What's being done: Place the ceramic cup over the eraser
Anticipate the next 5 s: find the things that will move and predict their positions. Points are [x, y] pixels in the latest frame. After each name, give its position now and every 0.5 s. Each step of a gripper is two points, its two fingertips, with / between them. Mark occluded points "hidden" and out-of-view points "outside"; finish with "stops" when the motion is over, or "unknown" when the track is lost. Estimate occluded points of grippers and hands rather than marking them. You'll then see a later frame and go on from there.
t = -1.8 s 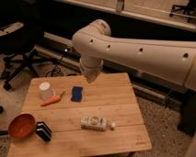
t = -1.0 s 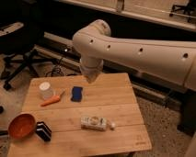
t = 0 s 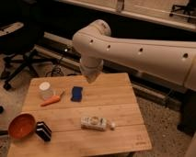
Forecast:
robot's right gripper: [89, 82]/[91, 80] [89, 82]/[91, 80] [89, 82]/[91, 80] [89, 80]/[91, 79] [81, 73]/[83, 72] [69, 73]/[74, 69] [58, 80]/[71, 69] [51, 82]/[66, 69] [46, 86]/[61, 73] [43, 88]/[57, 75] [37, 95]/[50, 80]

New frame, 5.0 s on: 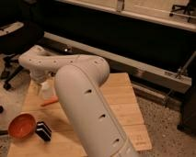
white ceramic cup: [46, 91] [46, 91] [47, 91] [48, 90] [51, 78] [51, 80] [50, 95] [47, 96] [42, 100] [31, 113] [30, 126]
robot's right gripper: [37, 95]/[50, 80] [38, 95]/[50, 80] [40, 94]/[51, 82] [45, 94]/[49, 89] [50, 77]/[51, 76] [51, 76]/[52, 75] [48, 90]/[49, 89] [47, 92]/[48, 90] [40, 94]/[41, 93] [26, 107]/[27, 105] [27, 122]/[28, 120]

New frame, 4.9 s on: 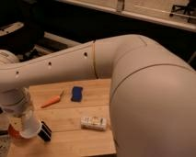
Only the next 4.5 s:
white ceramic cup: [30, 126] [32, 126] [34, 127] [36, 127] [38, 125] [38, 127] [38, 132] [42, 135] [45, 136] [45, 136]
robot's right gripper: [26, 120]/[27, 118] [30, 122]/[30, 120] [30, 120]/[31, 118] [32, 123]/[33, 121] [34, 121]/[34, 119] [33, 122]/[34, 120] [34, 127]/[34, 125] [37, 131]/[38, 129] [38, 140]/[45, 124] [36, 147]/[49, 122]

